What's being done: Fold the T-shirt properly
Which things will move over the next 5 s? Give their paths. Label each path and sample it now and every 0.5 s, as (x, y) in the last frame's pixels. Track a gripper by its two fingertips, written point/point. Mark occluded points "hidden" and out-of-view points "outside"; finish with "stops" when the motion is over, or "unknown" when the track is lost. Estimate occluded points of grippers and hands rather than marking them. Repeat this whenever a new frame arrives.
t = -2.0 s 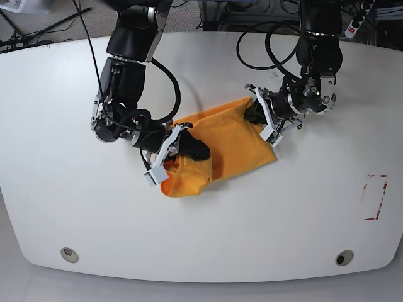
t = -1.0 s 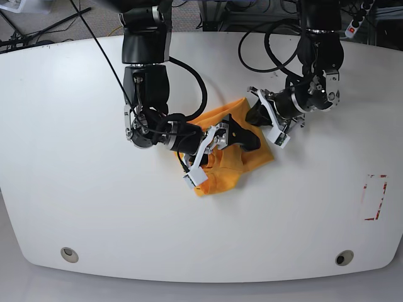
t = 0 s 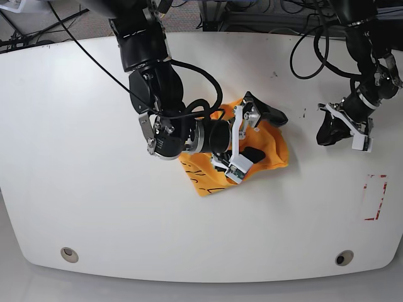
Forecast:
orange T-shirt: (232, 147) (234, 140) (234, 140) (233, 139) (232, 138) (232, 138) (225, 136) (221, 120) (223, 111) stops
robot's left gripper: (326, 147)/(323, 146) (330, 147)/(327, 146) (329, 152)/(326, 151) (312, 154)/(309, 153) (263, 147)/(261, 145) (244, 133)/(241, 131) (256, 122)/(253, 120) (272, 145)/(269, 143) (266, 151)/(263, 148) (243, 112)/(240, 109) (236, 85)/(234, 82)
robot's right gripper: (283, 126)/(261, 155) (242, 146)/(217, 172) (235, 117)/(211, 136) (235, 107)/(211, 127) (214, 175)/(198, 184) (220, 185)/(211, 189) (206, 175)/(197, 179) (192, 143)/(183, 149) (194, 152)/(185, 159) (188, 169)/(178, 175) (179, 156)/(170, 161)

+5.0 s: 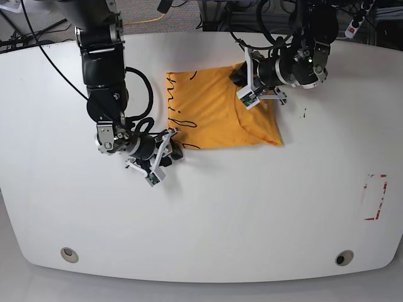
orange T-shirt: (222, 108) (222, 123) (247, 124) (271, 125) (271, 125) (268, 128) (323, 133) (375, 115) (392, 107) stops
robot's left gripper: (236, 85)/(234, 82) (258, 117)/(256, 114) (279, 152)/(276, 149) (276, 161)/(273, 158) (283, 152)/(266, 145) (276, 133)/(261, 126) (348, 133)/(334, 130) (391, 117)/(379, 113) (401, 145)/(387, 138) (360, 146)/(343, 142) (343, 105)/(324, 104)
robot's right gripper: (179, 156)/(170, 161) (175, 135)/(166, 141) (188, 113)/(178, 119) (233, 93)/(224, 100) (197, 125)/(187, 132) (179, 135)/(168, 141) (163, 143)/(152, 149) (160, 139)/(149, 146) (152, 138)/(141, 145) (137, 133)/(126, 138) (120, 93)/(108, 96)

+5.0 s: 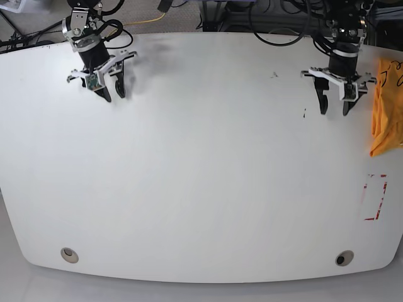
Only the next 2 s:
robot's left gripper: (343, 105)/(324, 104) (332, 37)/(314, 36) outside outside outside
robot's right gripper: (120, 93)/(108, 96) (119, 39)/(108, 40) outside outside (161, 0)/(152, 0)

